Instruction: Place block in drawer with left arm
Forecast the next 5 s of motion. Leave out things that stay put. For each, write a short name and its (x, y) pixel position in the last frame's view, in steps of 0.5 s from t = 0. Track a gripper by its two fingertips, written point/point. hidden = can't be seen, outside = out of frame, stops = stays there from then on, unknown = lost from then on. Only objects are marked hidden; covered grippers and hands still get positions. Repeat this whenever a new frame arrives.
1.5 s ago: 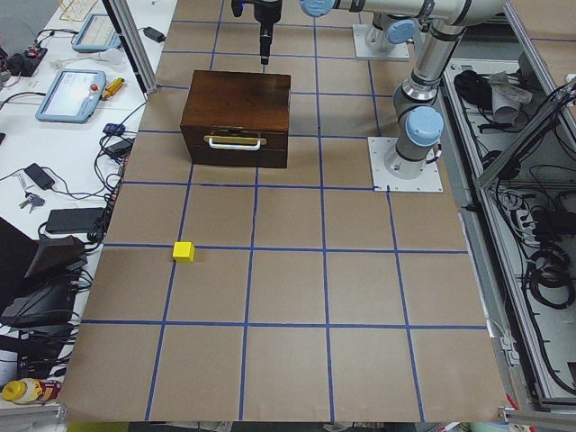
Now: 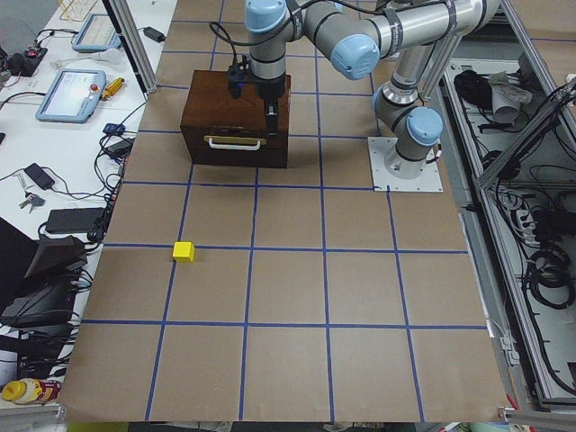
wooden drawer with white handle: (237, 127) (237, 127) (237, 127) (237, 127) (237, 127) (237, 127) (237, 127) (237, 127) (236, 131) (236, 137) (235, 143)
robot's left gripper: (273, 151)/(274, 126) (265, 176)/(267, 149) (250, 202)/(252, 175) (236, 187)/(238, 161) (228, 170)/(231, 145) (229, 169)/(232, 144) (230, 170)/(233, 145) (229, 172)/(233, 147) (230, 182)/(233, 156) (232, 191)/(233, 165) (233, 198)/(235, 172)

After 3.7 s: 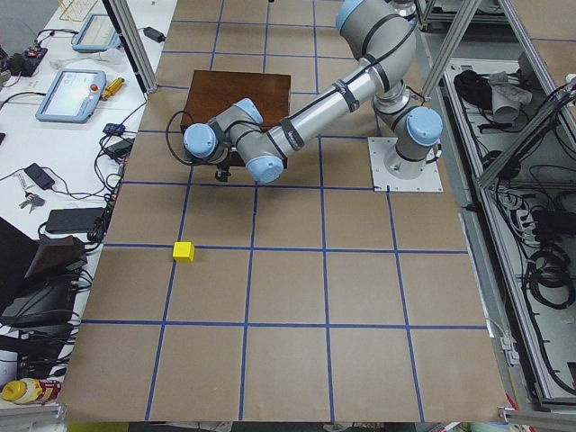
wooden drawer with white handle: (237, 127) (236, 133) (236, 139) (235, 145) (234, 150) (234, 155) stops
robot's left gripper: (229, 173)/(232, 148) (230, 185)/(233, 160) (233, 194)/(234, 168) (233, 199)/(234, 173) (234, 204)/(235, 177) (235, 211)/(236, 184) (235, 205)/(236, 178) (248, 182)/(250, 154) (268, 156)/(270, 128) (267, 116)/(268, 93) (262, 83)/(263, 63)

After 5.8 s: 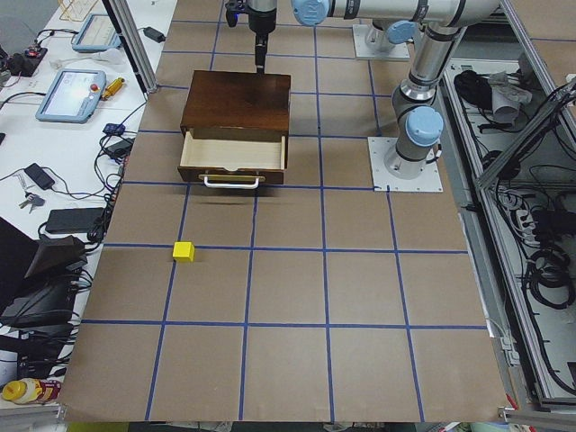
robot's left gripper: (261, 74)/(263, 56) (261, 74)/(263, 56) (260, 82)/(262, 64) (247, 130)/(259, 109) (216, 170)/(238, 153) (190, 201)/(219, 192) (178, 226)/(208, 223) (174, 236)/(203, 235) (174, 244)/(203, 243) (173, 248)/(201, 248) (172, 250)/(199, 250)

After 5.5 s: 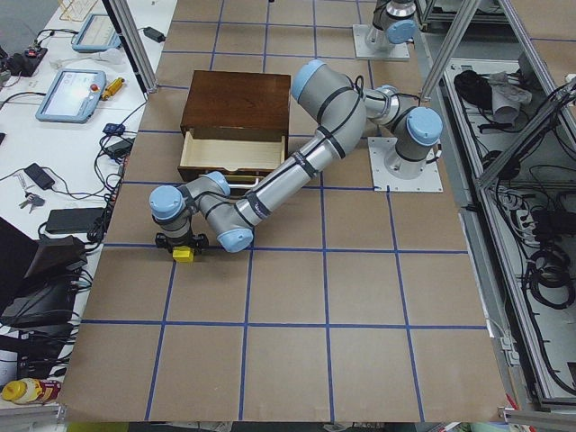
yellow cube block: (184, 252) (184, 252) (185, 253) (185, 252) (185, 251) (189, 234) (205, 204) (217, 178) (230, 152) (233, 151) (235, 154)
robot's left gripper: (173, 250)/(200, 251) (175, 252)/(201, 253) (180, 253)/(196, 254) (179, 254)/(195, 254) (179, 252)/(195, 253) (185, 229)/(201, 229) (206, 196)/(223, 196) (223, 159)/(240, 159) (225, 149)/(241, 149) (229, 158)/(244, 158) (223, 149)/(249, 149)

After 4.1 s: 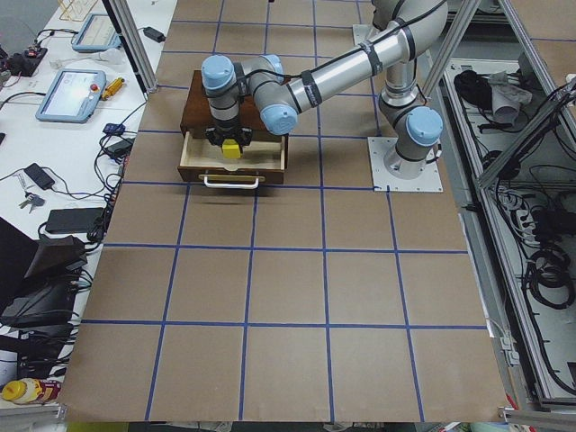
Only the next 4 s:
robot's left gripper: (226, 151)/(241, 151) (229, 158)/(244, 158) (223, 146)/(250, 147) (243, 120)/(271, 117) (263, 105)/(290, 94) (266, 80)/(283, 65) (273, 68)/(278, 50) (274, 68)/(273, 51) (274, 68)/(273, 51)

